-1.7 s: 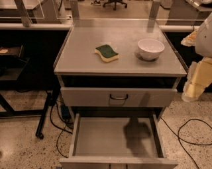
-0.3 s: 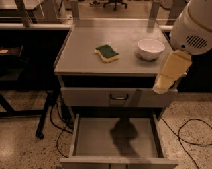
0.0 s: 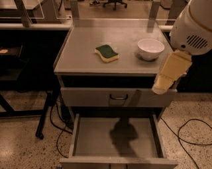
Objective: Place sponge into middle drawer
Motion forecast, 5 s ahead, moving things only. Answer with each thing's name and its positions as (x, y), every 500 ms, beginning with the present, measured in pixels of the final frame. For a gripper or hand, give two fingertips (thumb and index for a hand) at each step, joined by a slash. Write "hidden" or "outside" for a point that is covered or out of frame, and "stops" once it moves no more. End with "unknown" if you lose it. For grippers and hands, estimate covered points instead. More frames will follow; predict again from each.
robot gripper: (158, 91)/(171, 37) (128, 90)/(147, 39) (112, 87)/(134, 39) (102, 84)/(128, 38) (93, 81)/(121, 37) (87, 75)/(115, 35) (86, 66)/(117, 37) (85, 58)/(120, 40) (89, 60)/(125, 43) (98, 60)/(132, 49) (101, 61)/(136, 53)

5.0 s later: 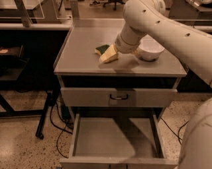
green and yellow sponge: (107, 53) (107, 53) (107, 53) (107, 53) (107, 53) (105, 54) (103, 54) (103, 53) (101, 50) (103, 46) (105, 42)
robot gripper: (101, 61)/(136, 53) (92, 59)/(127, 50) (87, 57)/(121, 47) (85, 55)/(119, 45) (87, 55)/(120, 45) (92, 55)/(113, 48) (97, 55)/(106, 50) (97, 54)/(105, 50) (96, 50)/(103, 47) (98, 47)/(105, 43) (100, 43)/(107, 39)

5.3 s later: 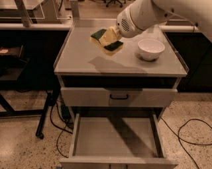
green and yellow sponge: (107, 42) (113, 58) (116, 73) (117, 88) (118, 103) (118, 107) (115, 116) (116, 124) (118, 126) (120, 127) (121, 127)
robot gripper: (101, 43)/(108, 39) (107, 58)/(115, 54) (110, 74)/(118, 69) (112, 90)/(119, 85) (113, 106)/(121, 101) (112, 109)/(120, 105) (110, 119)/(117, 114) (110, 127)/(118, 122) (112, 128)/(120, 124) (115, 129)/(122, 125) (116, 129)/(123, 125)
human hand: outside outside outside outside outside (2, 124)/(8, 118) (5, 124)/(13, 119) outside outside outside outside

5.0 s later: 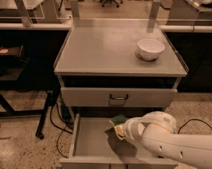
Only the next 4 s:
green and yellow sponge: (121, 127) (117, 123) (117, 125) (119, 130) (122, 142) (121, 141) stops
robot gripper: (116, 129)/(123, 125) (112, 125)/(119, 121) (112, 127)/(119, 123) (115, 132)/(122, 128) (117, 143)/(125, 140) (117, 142)/(124, 139) stops

